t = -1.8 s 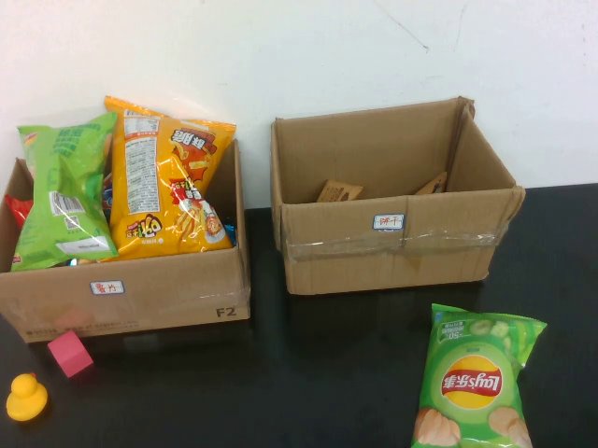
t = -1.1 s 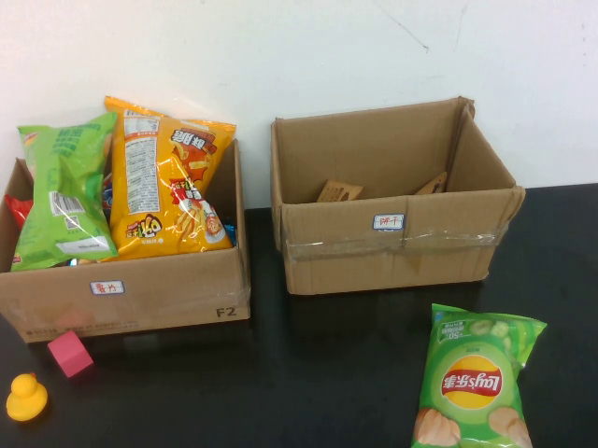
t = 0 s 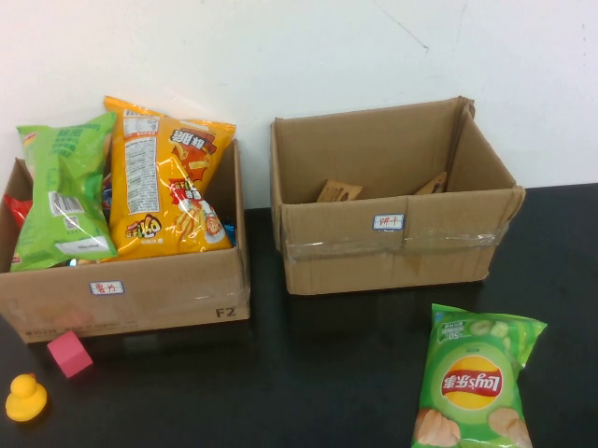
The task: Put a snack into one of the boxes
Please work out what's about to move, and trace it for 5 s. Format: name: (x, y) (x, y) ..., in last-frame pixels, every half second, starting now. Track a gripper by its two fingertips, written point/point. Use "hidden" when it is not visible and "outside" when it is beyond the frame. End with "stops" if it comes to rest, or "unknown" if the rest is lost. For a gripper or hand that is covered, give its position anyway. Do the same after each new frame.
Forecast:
green Lay's chip bag: (475, 383) (475, 383) (475, 383) (475, 383) (422, 303) (357, 203) (232, 144) (161, 129) (168, 171) (161, 178) (148, 181)
cardboard box with brown packets: (391, 198) (391, 198) (391, 198) (391, 198) (388, 205) (385, 214) stops
light green snack bag with barcode: (65, 193) (65, 193) (65, 193) (65, 193) (65, 193) (65, 193) (65, 193) (64, 195) (61, 200) (56, 202) (52, 204)
robot's right gripper: outside outside outside (472, 358)/(529, 354) (462, 401)/(491, 403) (351, 227)/(369, 221) (207, 150)/(223, 136) (153, 138)/(169, 126) (161, 202)/(179, 191) (144, 188)/(176, 162) (168, 158)/(188, 142)

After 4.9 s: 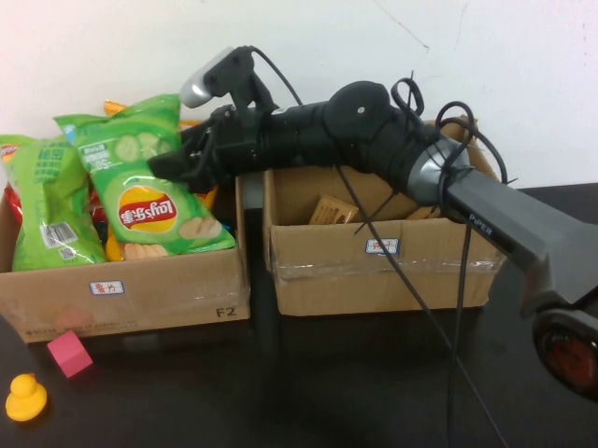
green Lay's chip bag: (145, 181) (162, 180) (176, 179) stops
robot's right gripper: (153, 161)/(177, 140) (213, 142)/(219, 137) (199, 156)/(226, 136) (229, 103)/(245, 91) (341, 67)/(342, 67) (527, 186)/(528, 186) outside outside outside outside outside

